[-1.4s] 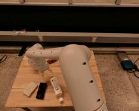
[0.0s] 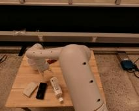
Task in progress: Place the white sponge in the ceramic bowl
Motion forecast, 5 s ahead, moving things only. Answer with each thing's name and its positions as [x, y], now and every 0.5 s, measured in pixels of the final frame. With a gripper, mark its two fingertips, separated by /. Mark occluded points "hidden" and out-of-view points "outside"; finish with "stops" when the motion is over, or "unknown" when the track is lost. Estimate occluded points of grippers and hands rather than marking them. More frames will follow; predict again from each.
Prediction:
white sponge: [30, 89] [30, 89] [30, 89] [30, 89] [30, 89] [30, 89] [31, 90] [30, 91] [29, 84] [40, 73] [49, 66]
robot's right gripper: [53, 75]/[43, 81] [53, 75]/[43, 81] [52, 73]/[42, 80] [44, 77]/[33, 85] [35, 81]/[25, 90] [36, 82]/[26, 91] [35, 85]/[29, 90] [32, 86]/[31, 87] [31, 79]/[31, 79] [41, 68]/[41, 68] [52, 62]/[51, 62]

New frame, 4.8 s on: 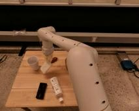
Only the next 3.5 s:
white sponge: [46, 67] [53, 64] [58, 62] [62, 60] [65, 58] [68, 58] [71, 60] [74, 62]
robot's right gripper: [49, 63]/[48, 64] [56, 60]/[55, 61] [63, 58]/[62, 59] [68, 58]/[68, 59] [70, 57]/[69, 57] [71, 54]/[68, 55] [78, 54]/[67, 58] [81, 55]/[69, 59]

